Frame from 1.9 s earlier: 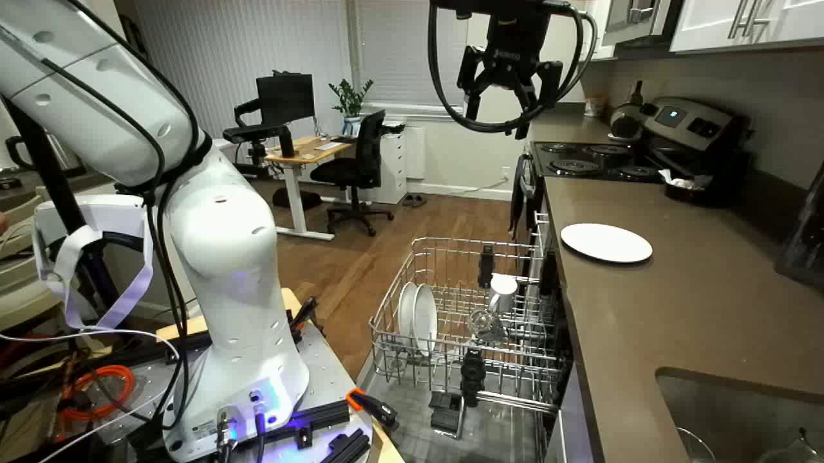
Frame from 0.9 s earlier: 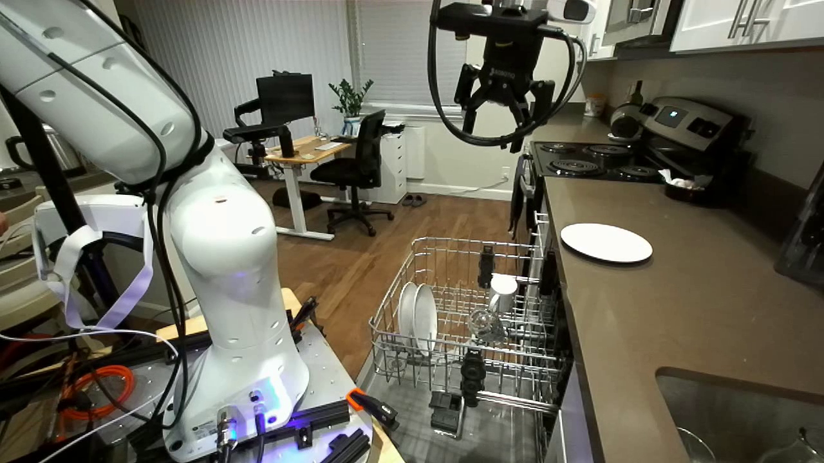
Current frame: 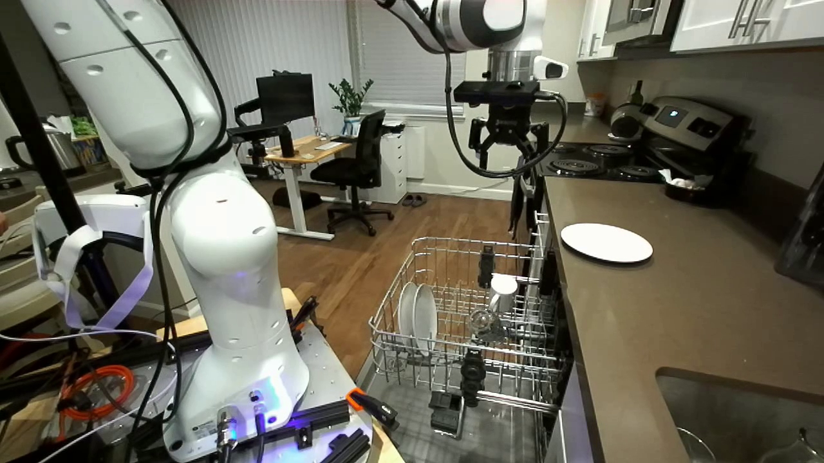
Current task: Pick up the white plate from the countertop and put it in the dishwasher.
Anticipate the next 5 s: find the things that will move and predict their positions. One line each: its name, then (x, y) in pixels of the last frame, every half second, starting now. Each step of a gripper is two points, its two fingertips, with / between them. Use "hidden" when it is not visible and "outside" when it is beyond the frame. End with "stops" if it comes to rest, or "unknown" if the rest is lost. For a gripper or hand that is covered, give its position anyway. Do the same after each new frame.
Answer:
gripper: (525, 178)/(485, 172) (522, 180)/(485, 182) (562, 188)/(526, 197) (583, 187)/(547, 198) (584, 189)/(549, 200) (582, 189)/(550, 204) (585, 205)/(556, 220) (582, 207)/(554, 223) (581, 212)/(554, 227) (583, 215)/(557, 232) (586, 212)/(561, 230)

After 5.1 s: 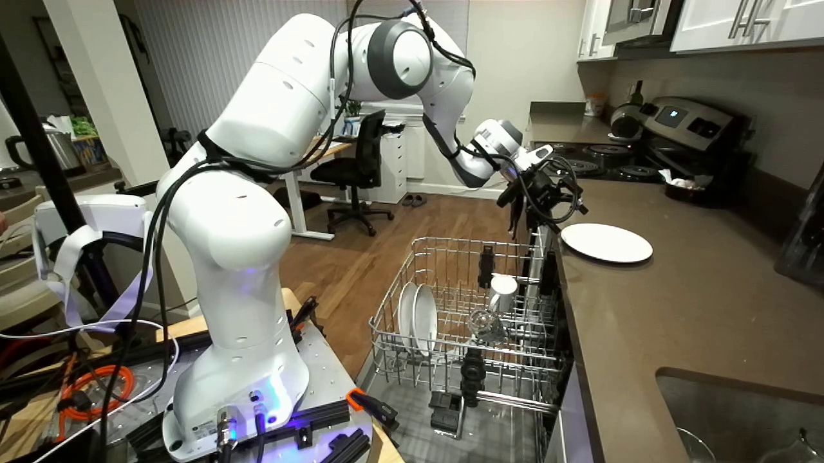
white plate: (606, 243) (606, 243) (611, 244) (619, 247) (624, 247) (617, 242) (604, 241) (590, 241) stops
gripper: (586, 213)/(561, 232) (589, 216)/(566, 234) (594, 216)/(573, 236) (594, 223)/(581, 236) (589, 232)/(585, 236) (582, 228)/(580, 229) (565, 224)/(563, 225) (555, 226)/(553, 227) (550, 231)/(549, 233) (554, 229)/(544, 238) (562, 228)/(548, 241)

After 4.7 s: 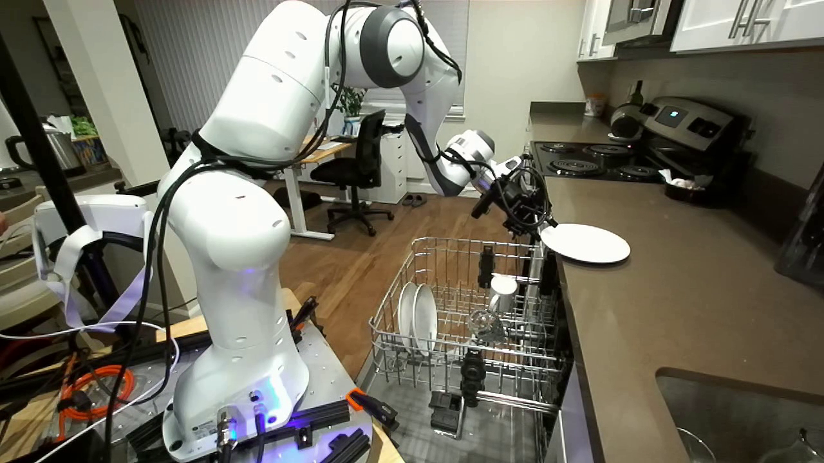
white plate: (585, 243) (585, 243) (588, 242) (586, 239) (583, 233) (564, 223) (529, 210) (495, 208) (465, 206) (441, 229) (428, 249)
gripper: (556, 227)/(542, 239) (564, 231)/(551, 243) (562, 237)/(559, 241) (561, 233)/(558, 236) (558, 227)/(555, 230) (546, 216)/(544, 219) (504, 205)/(501, 208) (455, 207)/(452, 210) (447, 190)/(443, 192) (428, 209)/(424, 209) (418, 227)/(414, 227)

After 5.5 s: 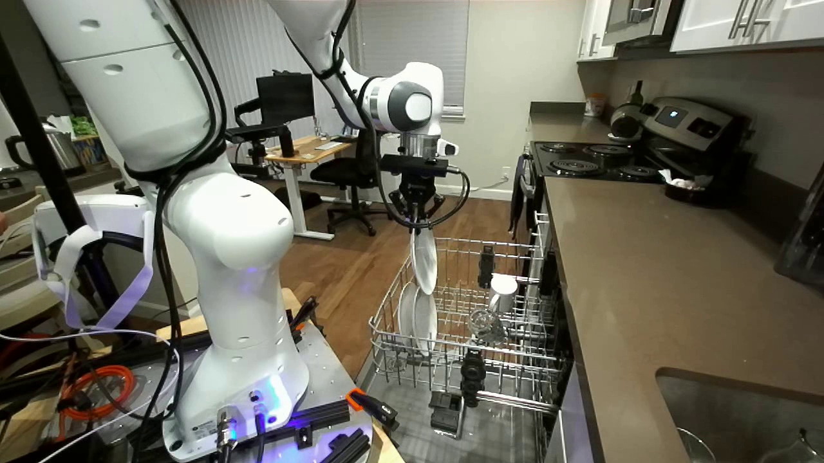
white plate: (424, 257) (421, 264) (419, 270) (421, 277) (424, 283) (427, 289) (426, 297) (433, 303) (435, 309) (436, 315) (437, 318)
gripper: (417, 234)/(413, 233) (419, 240)/(415, 239) (416, 247)/(412, 246) (415, 252)/(411, 250) (424, 256)/(419, 255) (427, 265)/(423, 264) (426, 272)/(422, 270) (434, 278)/(430, 276) (434, 284)/(430, 283) (437, 291)/(433, 290) (438, 295)/(434, 294)

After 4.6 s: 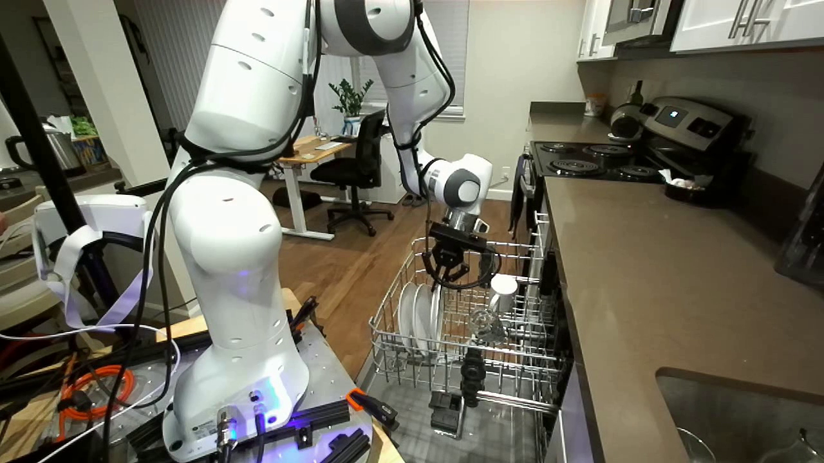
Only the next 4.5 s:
gripper: (437, 293)/(433, 292) (438, 295)/(434, 294) (434, 293)/(430, 291) (434, 293)/(430, 291) (431, 293)/(427, 292) (432, 293)/(428, 292) (431, 292)/(427, 291) (431, 292)/(426, 292) (438, 290)/(427, 289) (450, 276)/(424, 273)

